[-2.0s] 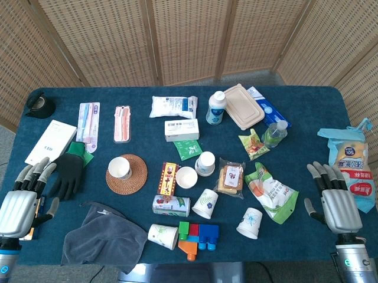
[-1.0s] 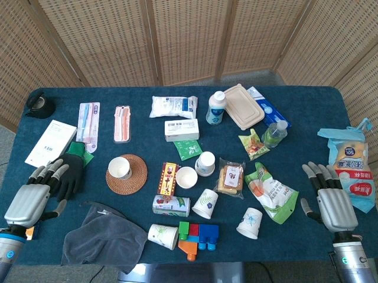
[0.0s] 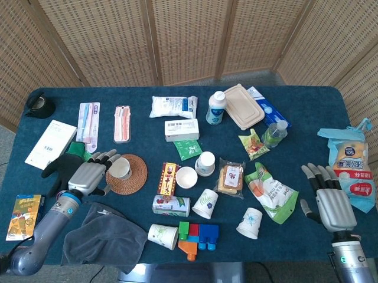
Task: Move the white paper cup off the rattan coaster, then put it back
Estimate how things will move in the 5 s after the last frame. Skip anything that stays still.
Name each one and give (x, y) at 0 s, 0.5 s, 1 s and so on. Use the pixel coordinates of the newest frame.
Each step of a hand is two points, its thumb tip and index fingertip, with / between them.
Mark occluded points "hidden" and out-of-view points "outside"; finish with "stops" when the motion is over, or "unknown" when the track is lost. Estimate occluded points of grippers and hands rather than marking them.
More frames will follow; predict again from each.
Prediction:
white paper cup with blue flower print: (120, 169) (120, 170) (118, 170) (113, 166) (112, 168) (121, 173) (125, 174) (123, 182) (117, 197) (115, 202) (115, 202)
left robot hand: (110, 186)/(120, 156) (121, 183)/(129, 156) (123, 178)/(130, 156) (117, 175)/(124, 155) (114, 178)/(125, 160) (122, 184)/(141, 162) (119, 186)/(139, 160) (112, 179)/(127, 153) (104, 180)/(118, 154) (101, 186)/(115, 159) (98, 199)/(114, 173)
right robot hand: (302, 200)/(303, 166) (306, 201)/(308, 167) (308, 201)/(309, 167) (308, 201)/(310, 167) (309, 202)/(312, 168) (312, 202)/(315, 168) (310, 203)/(313, 169) (307, 203)/(308, 169) (304, 203)/(305, 169) (302, 203)/(302, 168) (300, 203)/(299, 168)

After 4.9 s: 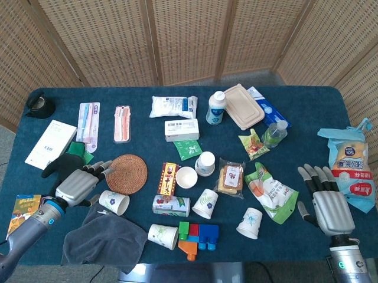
white paper cup with blue flower print: (115, 202) (115, 202) (115, 202) (114, 202) (113, 201) (110, 197) (102, 187) (95, 172) (105, 168) (114, 168) (118, 175)
left robot hand: (99, 196)/(114, 169) (98, 206)/(115, 180) (100, 207)/(117, 183) (102, 209)/(118, 187) (100, 208)/(114, 188) (98, 202)/(109, 183) (93, 191)/(102, 173) (89, 177)/(99, 160) (95, 173)/(112, 159) (104, 170)/(124, 160) (107, 173)/(127, 161)

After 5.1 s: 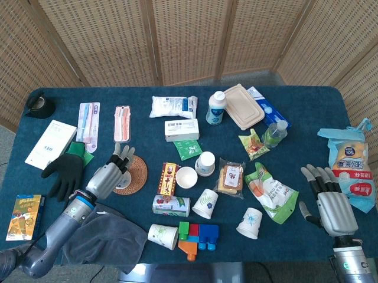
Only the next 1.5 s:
left robot hand: (107, 173)/(128, 162) (99, 172)/(113, 144) (71, 183)/(78, 151) (48, 192)/(50, 156)
right robot hand: (301, 202)/(302, 168) (305, 199)/(305, 164) (309, 196)/(311, 162) (312, 195)/(315, 160)

